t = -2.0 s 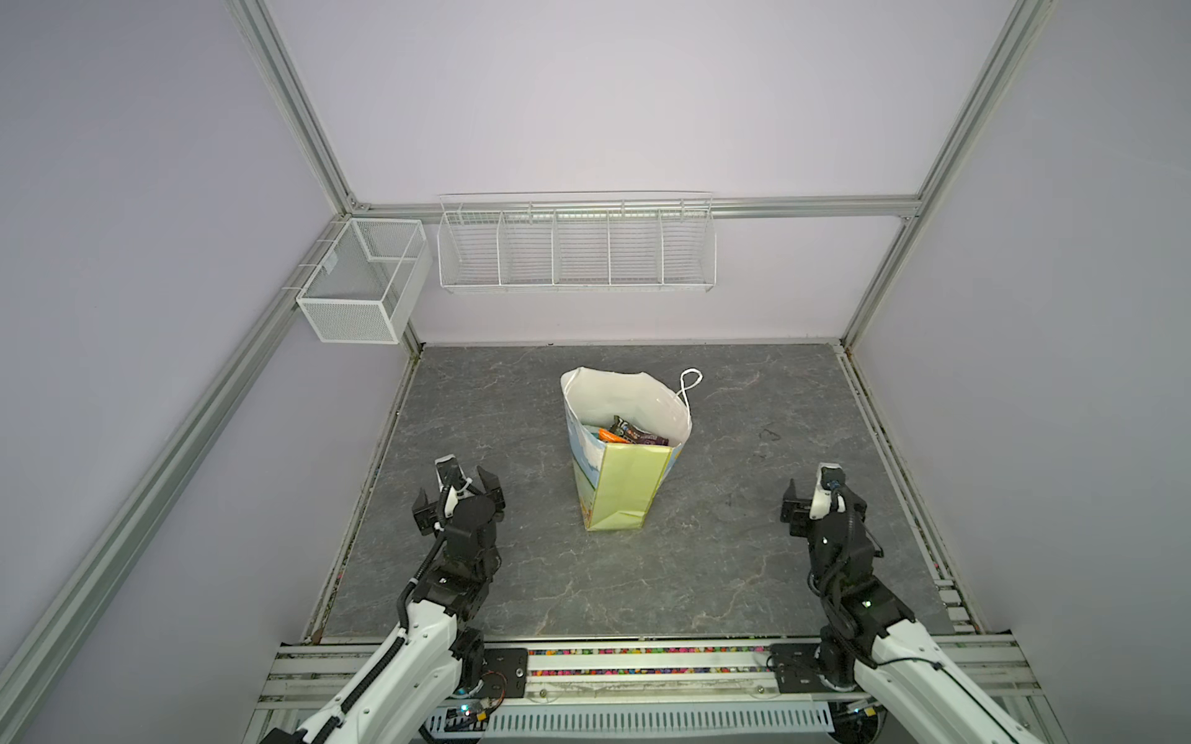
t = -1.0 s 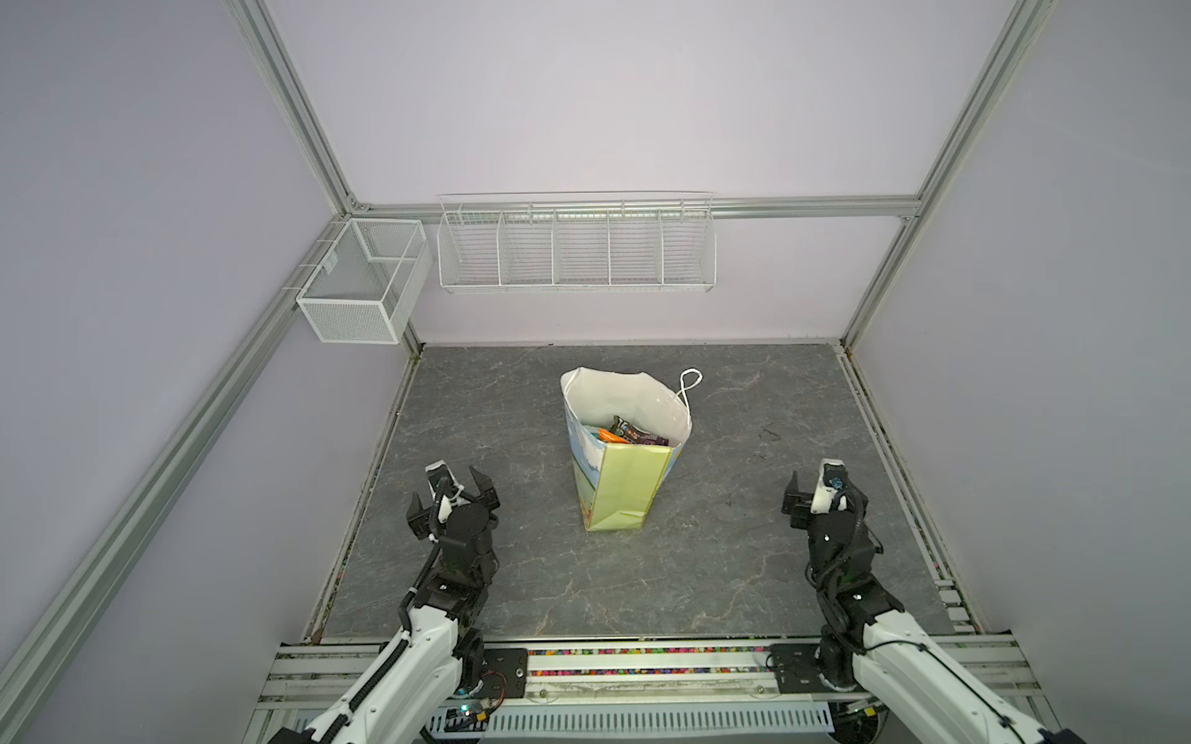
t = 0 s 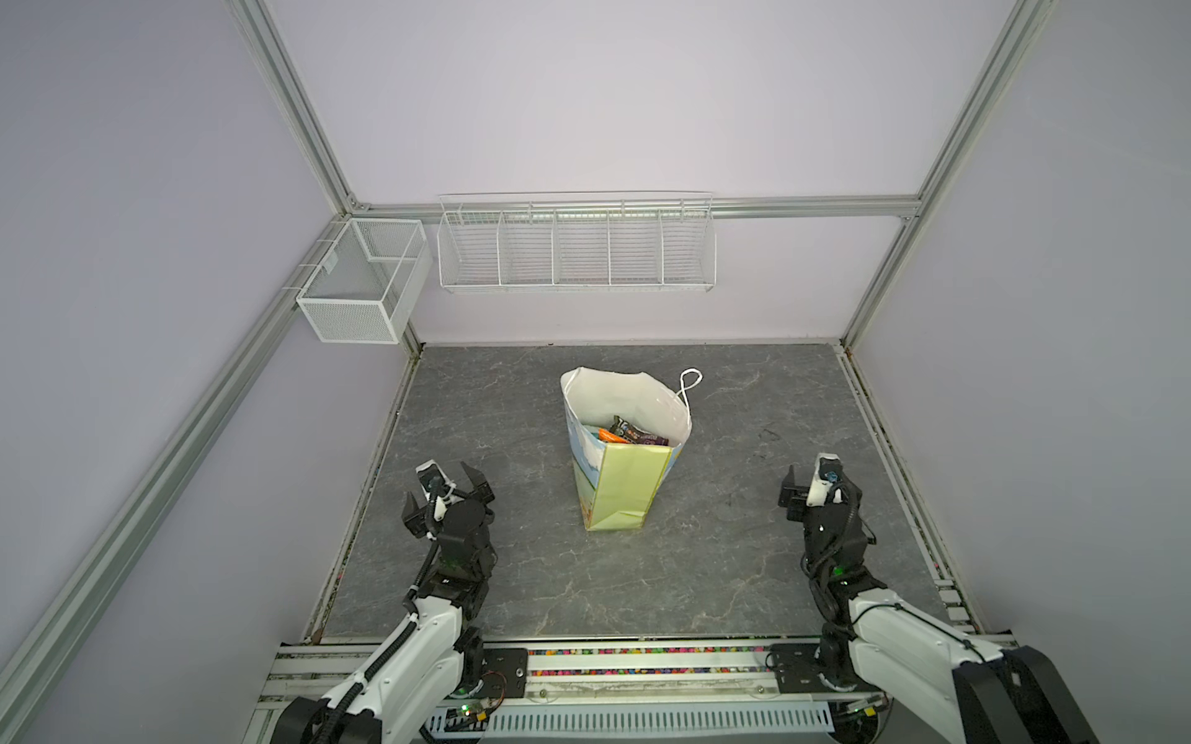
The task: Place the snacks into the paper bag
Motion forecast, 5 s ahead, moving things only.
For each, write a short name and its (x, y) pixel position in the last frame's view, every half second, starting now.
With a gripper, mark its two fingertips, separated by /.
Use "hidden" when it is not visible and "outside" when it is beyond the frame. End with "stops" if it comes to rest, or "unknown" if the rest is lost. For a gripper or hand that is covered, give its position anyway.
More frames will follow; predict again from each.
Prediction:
robot's left gripper: (412, 493)/(462, 466) (413, 491)/(462, 465) (411, 488)/(460, 461) (407, 487)/(455, 459) (413, 486)/(459, 458) (437, 472)/(484, 455) (450, 464)/(498, 453) (450, 461)/(499, 452) (450, 458)/(499, 449) (446, 441)/(493, 430) (441, 447)/(487, 434)
robot's right gripper: (796, 467)/(842, 475) (791, 463)/(836, 470) (790, 457)/(835, 465) (793, 452)/(838, 460) (791, 452)/(835, 459) (789, 451)/(834, 458) (777, 453)/(821, 456) (784, 450)/(828, 455) (787, 436)/(830, 442) (791, 437)/(832, 444) (775, 440)/(814, 440)

